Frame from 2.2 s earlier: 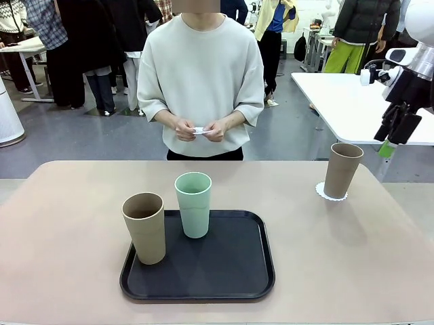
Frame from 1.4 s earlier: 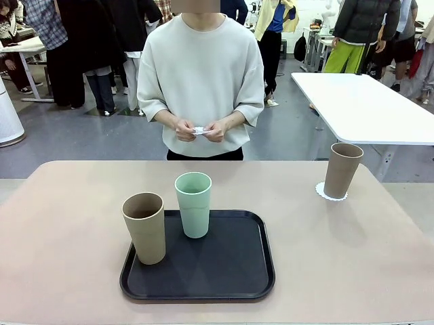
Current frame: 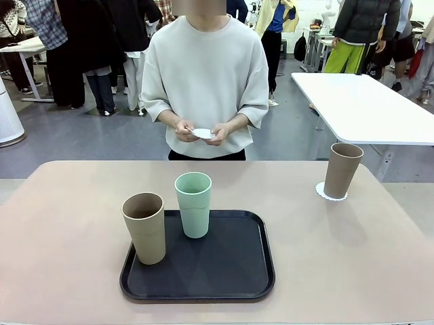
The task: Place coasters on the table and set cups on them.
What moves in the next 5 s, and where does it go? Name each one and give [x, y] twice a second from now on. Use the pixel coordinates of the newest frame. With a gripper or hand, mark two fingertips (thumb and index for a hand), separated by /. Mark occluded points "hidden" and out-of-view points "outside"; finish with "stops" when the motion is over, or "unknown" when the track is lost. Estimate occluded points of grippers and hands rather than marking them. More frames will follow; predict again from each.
white scalloped paper coaster: [197, 133] [159, 150] [80, 190] [74, 192] stops
white scalloped paper coaster: [204, 133] [204, 136] [206, 135] [203, 134] [195, 136] [190, 137] [193, 136] [197, 135] [200, 134] [202, 133] [204, 133]
hand on the left: [192, 131]/[199, 137] [153, 145]/[152, 150] [79, 182]/[69, 177] [89, 169]/[77, 159] [188, 137]/[191, 142] [182, 137]/[184, 142] [186, 136]/[188, 140] [190, 135]/[192, 139] [194, 134]/[195, 138] [197, 134]/[198, 138] [199, 133]/[199, 138]
hand on the right: [212, 132]/[205, 139] [210, 138]/[209, 143] [213, 136]/[210, 140] [210, 134]/[208, 138] [199, 136]/[199, 141] [192, 137]/[193, 142] [196, 136]/[196, 140] [199, 135]/[199, 139] [202, 134]/[203, 139] [205, 134]/[205, 138] [208, 133]/[207, 138]
robot's left gripper: outside outside outside outside outside [25, 173]/[27, 158] [25, 202]/[38, 179] [25, 203]/[39, 181] [62, 208]/[80, 183] [76, 229]/[99, 202] [80, 228]/[102, 203]

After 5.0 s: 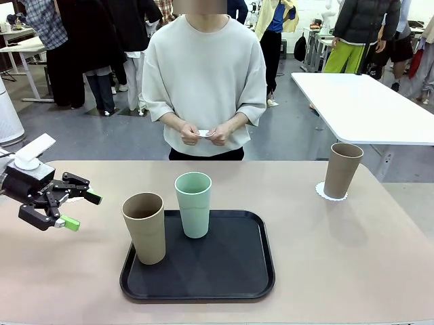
robot's left gripper: [80, 228]/[102, 203] [84, 225]/[105, 199] [97, 236]/[117, 208] [112, 231]/[128, 205] [120, 238]/[138, 212] [126, 238]/[145, 212] [131, 243]/[150, 218] [133, 246]/[153, 220] [139, 248]/[159, 223] [152, 247]/[165, 231] [150, 248]/[166, 230]

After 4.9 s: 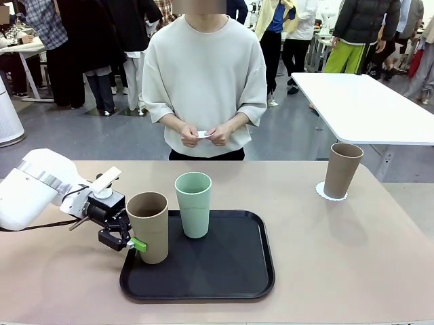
brown plastic cup: [149, 227] [133, 201] [119, 174] [115, 152] [105, 146] [65, 133] [37, 126] [37, 126] [47, 137] [54, 149] [54, 158]
robot's left gripper: [148, 249]/[166, 227] [145, 247]/[164, 225] [118, 199]/[139, 177] [116, 176]/[136, 156] [115, 177]/[136, 157] [63, 154]/[80, 136] [40, 142]/[53, 129] [41, 141]/[54, 130] [52, 148]/[63, 137] [58, 162]/[68, 151] [59, 171]/[69, 160]

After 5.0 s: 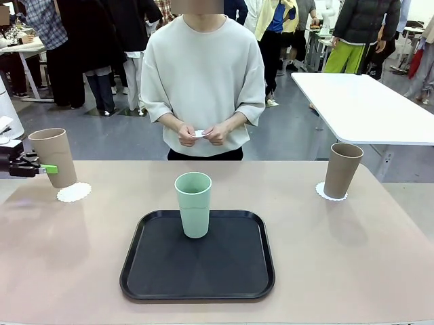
brown plastic cup: [54, 158] [58, 162] [62, 167] [62, 168] [62, 169] [62, 170] stops
robot's left gripper: [59, 171]/[69, 160] [64, 175]/[73, 163] [66, 180]/[75, 167] [67, 181]/[76, 168] [67, 182]/[76, 169] [65, 185]/[75, 170] [63, 189]/[74, 174] [54, 197]/[67, 181] [34, 190]/[48, 173] [3, 166]/[19, 144] outside/[18, 135]

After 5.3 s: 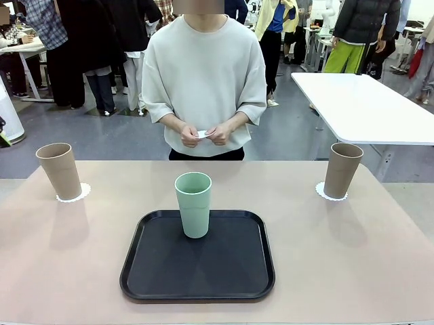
white scalloped paper coaster: [203, 134] [202, 134] [203, 133] [204, 132] [203, 131] [201, 132] [201, 133] [198, 162] [199, 175] [201, 180] [202, 185]
hand on the left: [198, 135]/[200, 139] [197, 135]/[199, 139] [198, 133]/[200, 138] [199, 132]/[200, 137] [198, 131]/[200, 136] [195, 131]/[198, 136] [195, 131]/[198, 136] [192, 159]/[188, 165] [194, 160]/[190, 167] [198, 153]/[196, 161] [201, 147]/[200, 156]
hand on the right: [205, 133]/[207, 138] [205, 133]/[206, 138] [207, 132]/[208, 137] [207, 131]/[208, 136] [206, 131]/[207, 136] [205, 131]/[205, 135] [205, 131]/[204, 136] [209, 132]/[207, 136] [206, 136]/[205, 141] [202, 140]/[201, 148] [197, 143]/[198, 154]
robot's left gripper: outside/[10, 147] outside/[9, 152] outside/[10, 151] outside outside [2, 177]/[7, 182] outside outside outside stops

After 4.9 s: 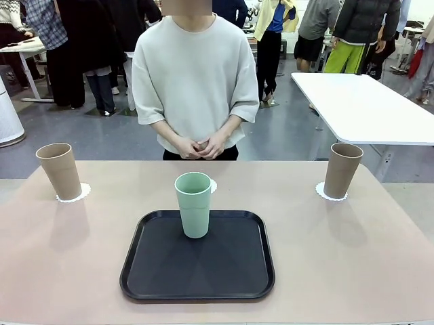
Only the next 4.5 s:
hand on the left: [201, 147]/[201, 156] [199, 147]/[198, 156] [196, 148]/[196, 156] [181, 157]/[179, 165] [168, 162]/[166, 169] [165, 163]/[162, 170] [166, 163]/[164, 171] stops
hand on the right: [198, 143]/[199, 153] [194, 145]/[195, 155] [190, 147]/[192, 158] [219, 157]/[222, 165] [239, 162]/[242, 169] [243, 162]/[245, 170] stops
robot's right gripper: outside outside outside [385, 147]/[398, 158] [336, 171]/[345, 190] [339, 167]/[347, 186] [293, 174]/[302, 198] [255, 183]/[260, 206] [246, 190]/[251, 210] [244, 180]/[249, 201]

